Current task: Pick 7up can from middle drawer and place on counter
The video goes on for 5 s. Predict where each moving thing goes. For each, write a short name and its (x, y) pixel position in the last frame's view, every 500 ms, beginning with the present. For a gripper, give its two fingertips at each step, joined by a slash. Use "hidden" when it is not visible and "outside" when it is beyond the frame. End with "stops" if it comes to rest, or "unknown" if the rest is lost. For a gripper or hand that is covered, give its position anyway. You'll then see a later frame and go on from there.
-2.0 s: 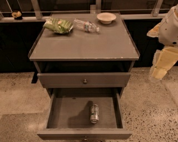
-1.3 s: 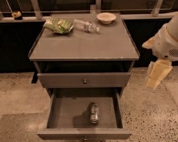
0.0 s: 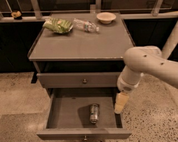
robot gripper with yellow fingers: (117, 113)/(118, 85) (114, 117)/(115, 91) (113, 118)/(115, 93) (112, 128)/(114, 104) (112, 137)/(113, 113) (106, 141)/(107, 119) (104, 141)/(105, 121) (102, 138)/(102, 117) (100, 134)/(100, 112) (96, 127)/(97, 106) (96, 127)/(97, 106)

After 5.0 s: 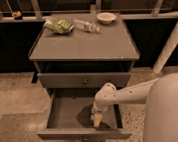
silver-green 7up can: (95, 114) (95, 114) (95, 114) (94, 114) (94, 114) (94, 114) (95, 114) (95, 111) (96, 108) (98, 105) (99, 102)
robot gripper with yellow fingers: (96, 127)/(97, 106) (94, 127)/(95, 106) (92, 127)/(93, 106) (91, 127)/(92, 107) (91, 125)/(92, 108) (91, 125)/(92, 108) (91, 125)/(92, 108) (91, 122)/(92, 104) (92, 120)/(92, 101) (94, 117)/(93, 98) (95, 115)/(95, 95)

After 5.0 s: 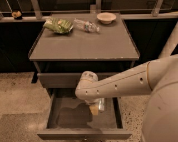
silver-green 7up can: (99, 102) (111, 101) (121, 96) (131, 91) (141, 85) (141, 84) (143, 80) (145, 68) (144, 59) (141, 57) (130, 46)
robot gripper with yellow fingers: (95, 115)/(95, 95) (110, 114)/(109, 87) (120, 110)/(119, 81) (127, 104)/(126, 76) (135, 98)/(133, 71) (136, 97)/(134, 70) (138, 95)/(136, 66) (144, 82)/(136, 53) (146, 73)/(130, 43) (144, 71)/(128, 42) (134, 59)/(118, 33)

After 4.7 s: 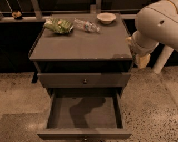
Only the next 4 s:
silver-green 7up can: (138, 55) (126, 42) (121, 37) (120, 37) (117, 41) (117, 41) (117, 41) (117, 41) (116, 40)
robot gripper with yellow fingers: (141, 69)/(126, 40) (131, 55)/(114, 30) (127, 49)/(110, 26) (126, 48)/(108, 28) (124, 51)/(105, 34) (124, 51)/(105, 34) (124, 51)/(105, 34) (125, 51)/(104, 34) (128, 52)/(102, 32)

